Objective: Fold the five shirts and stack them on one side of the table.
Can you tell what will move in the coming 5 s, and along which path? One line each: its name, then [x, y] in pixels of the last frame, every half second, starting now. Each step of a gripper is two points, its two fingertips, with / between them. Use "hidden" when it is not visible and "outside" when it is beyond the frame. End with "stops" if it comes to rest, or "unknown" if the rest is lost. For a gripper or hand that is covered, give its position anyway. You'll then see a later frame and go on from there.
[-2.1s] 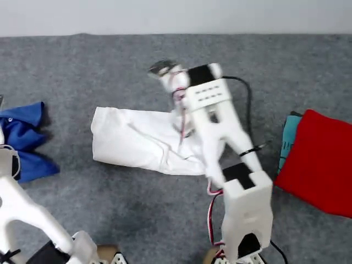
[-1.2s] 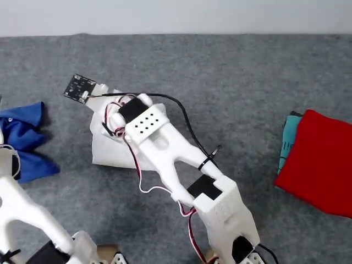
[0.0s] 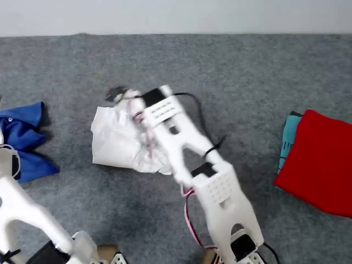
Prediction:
right gripper: [147, 156]/[157, 146] [96, 139]/[102, 124] [159, 124]/[169, 114] [141, 116]/[150, 105] [123, 116]/[132, 104] [106, 118]/[115, 105] [104, 126]/[112, 112] [98, 150]/[104, 136] [94, 170]/[100, 157] [109, 158]/[118, 149] [123, 147]/[136, 142]

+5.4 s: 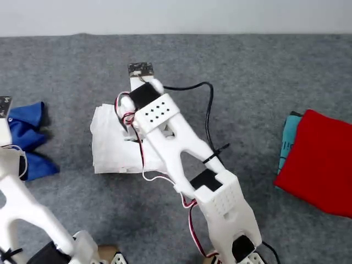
white shirt: [134, 140] [134, 140] [148, 138] [172, 135] [187, 131] stops
right gripper: [135, 137]/[150, 136] [136, 154]/[150, 152] [157, 153]/[170, 149] [191, 140]/[202, 131] [206, 124]/[216, 113] [182, 115]/[192, 105] [154, 126]/[165, 116] [146, 134]/[157, 125] [165, 123]/[181, 117] [176, 130]/[198, 133] [186, 131]/[197, 135]

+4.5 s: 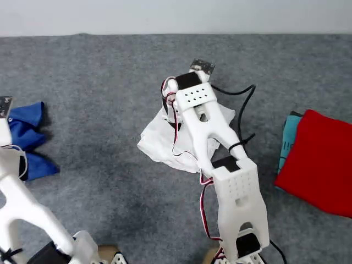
white shirt: [188, 129] [186, 130] [183, 134] [228, 115] [269, 114] [299, 130] [319, 146] [325, 155] [326, 157] [325, 158] [322, 160]
right gripper: [176, 130]/[198, 133] [186, 131]/[197, 135] [191, 136]/[199, 138] [236, 112]/[243, 112] [275, 106]/[282, 107] [311, 119]/[318, 121] [337, 135]/[344, 137] [343, 147]/[351, 150] [333, 147]/[347, 151] [307, 166]/[322, 169] [305, 169]/[319, 172]

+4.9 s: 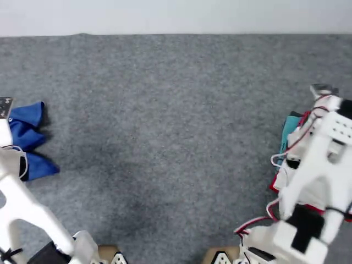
white shirt: [322, 160] [322, 161] [322, 161] [322, 162] [319, 168] stops
blue shirt with white print: [20, 143] [20, 143] [20, 143] [20, 143] [20, 143] [20, 143] [20, 143] [20, 143] [20, 143] [20, 143] [41, 145]
left gripper: [23, 162]/[13, 162] [23, 162]/[13, 162] [26, 164]/[15, 164] [29, 167]/[18, 166] [34, 165]/[23, 164] [42, 162]/[30, 160] [41, 159]/[29, 158] [42, 161]/[23, 158] [48, 166]/[23, 159] [49, 164]/[33, 161] [91, 143]/[83, 140]
right gripper: [296, 167]/[311, 169] [339, 180]/[351, 183] [342, 187]/[351, 189] [345, 194]/[351, 196] [335, 192]/[345, 194] [298, 173]/[312, 175] [292, 166]/[305, 166] [292, 169]/[305, 169] [289, 177]/[302, 177] stops

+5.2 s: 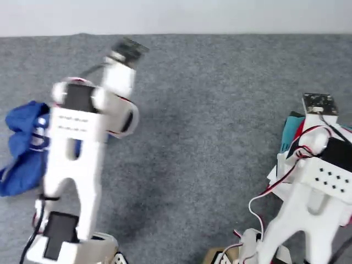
blue shirt with white print: [51, 146] [78, 146] [81, 147] [81, 147] [81, 147] [85, 147] [88, 155] [85, 156] [82, 158] [79, 161] [79, 162]
left gripper: [113, 132]/[106, 130] [163, 145]/[146, 139] [109, 116]/[84, 110] [67, 122]/[43, 117] [55, 122]/[48, 120] [61, 134]/[54, 131] [30, 195]/[18, 190] [53, 191]/[37, 184] [76, 187]/[56, 178] [85, 191]/[62, 182] [86, 199]/[59, 188]
right gripper: [290, 176]/[304, 175] [290, 176]/[304, 175] [289, 179]/[302, 178] [285, 186]/[298, 185] [285, 186]/[298, 185] [285, 186]/[298, 185] [285, 186]/[298, 185] [278, 185]/[291, 183] [271, 183]/[284, 181] [268, 183]/[282, 180] [268, 183]/[282, 180]

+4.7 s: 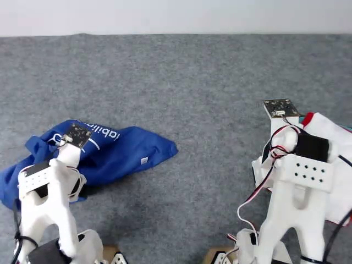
blue shirt with white print: [79, 162] [79, 162] [79, 162] [79, 160] [78, 160] [76, 165] [75, 166] [77, 168] [84, 170] [96, 177] [105, 189]
left gripper: [84, 196]/[61, 185] [88, 201]/[58, 190] [84, 197]/[56, 189] [47, 191]/[40, 189] [16, 197]/[10, 196] [6, 210]/[1, 211] [12, 214]/[6, 216] [18, 215]/[13, 217] [25, 211]/[19, 213] [35, 208]/[29, 210] [40, 209]/[35, 210]
right gripper: [268, 183]/[282, 180] [268, 183]/[282, 180] [268, 183]/[282, 180] [262, 179]/[275, 175] [230, 160]/[242, 153] [168, 139]/[178, 129] [119, 142]/[127, 131] [115, 151]/[121, 142] [136, 152]/[140, 147] [171, 160]/[176, 154] [187, 162]/[192, 157]

